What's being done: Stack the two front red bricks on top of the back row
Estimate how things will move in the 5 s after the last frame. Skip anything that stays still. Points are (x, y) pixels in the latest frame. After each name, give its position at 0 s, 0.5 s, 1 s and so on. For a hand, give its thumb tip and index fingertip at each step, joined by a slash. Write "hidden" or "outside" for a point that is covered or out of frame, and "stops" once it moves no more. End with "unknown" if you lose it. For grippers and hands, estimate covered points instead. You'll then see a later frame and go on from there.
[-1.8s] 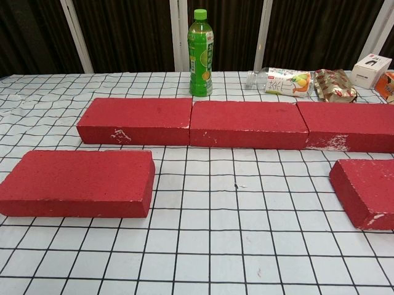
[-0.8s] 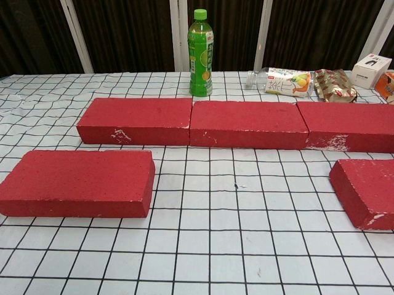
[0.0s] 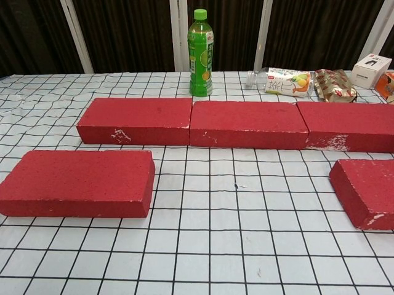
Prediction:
chipped red brick: (372, 192) (372, 192) (372, 192) (371, 192) (371, 164) (361, 118) (332, 89) (311, 92) (305, 100) (304, 104) (305, 105)
right robot hand: outside outside (393, 218)/(378, 157) (393, 217)/(373, 155) (393, 189)/(374, 126) (378, 139)/(353, 78) (329, 105)/(303, 56) (297, 106)/(274, 68) (291, 114)/(269, 78) (290, 117)/(269, 81) (291, 118)/(270, 82)

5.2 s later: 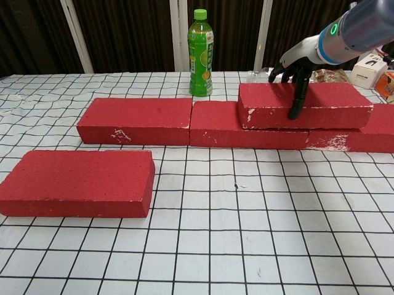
left robot hand: outside outside outside outside outside outside outside outside (0, 166)/(35, 106) (47, 198)/(92, 135) (52, 208)/(96, 146)
right robot hand: (291, 119)/(270, 82) (293, 119)/(272, 82) (294, 115)/(272, 80) (293, 114)/(271, 78) (303, 95)/(278, 57) (348, 54)/(315, 9) outside outside outside outside outside

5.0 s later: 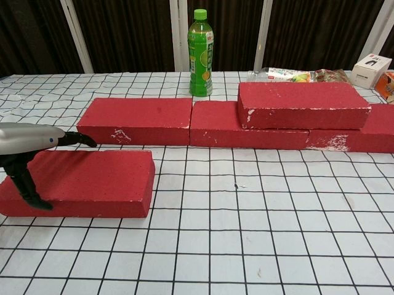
red brick: (79, 184) (79, 184) (79, 184) (84, 168) (97, 129) (123, 92) (145, 81) (166, 92) (171, 92) (176, 96) (177, 100)
left robot hand: (52, 208)/(96, 146) (54, 207)/(97, 146) (54, 207)/(97, 145) (62, 189)/(97, 133) (78, 146)/(115, 98) (106, 104)/(139, 63) (131, 91)/(156, 54) (152, 102)/(177, 66) (157, 102)/(180, 68) (161, 106)/(185, 73) (162, 110)/(185, 76)

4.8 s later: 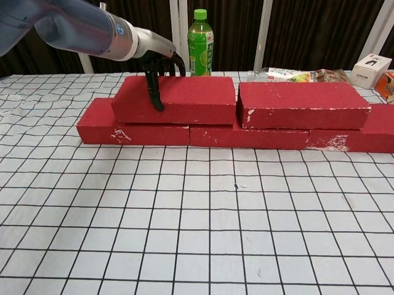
left robot hand: (161, 110)/(183, 76) (164, 110)/(187, 76) (166, 111)/(188, 77) (167, 111)/(189, 75) (168, 111)/(191, 74) (167, 112)/(191, 73) (166, 113)/(190, 74) (167, 112)/(190, 74) (160, 96)/(183, 57) (124, 76)/(147, 37) (82, 81)/(103, 50)

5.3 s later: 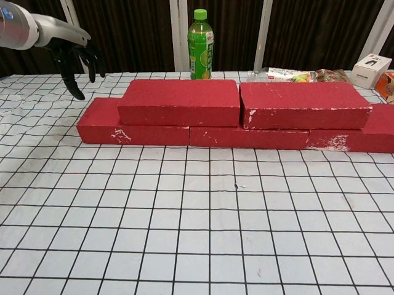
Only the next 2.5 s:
left robot hand: (83, 99)/(103, 77) (96, 111)/(117, 88) (106, 118)/(126, 91) (107, 118)/(127, 92) (92, 111)/(114, 87) (59, 97)/(85, 63)

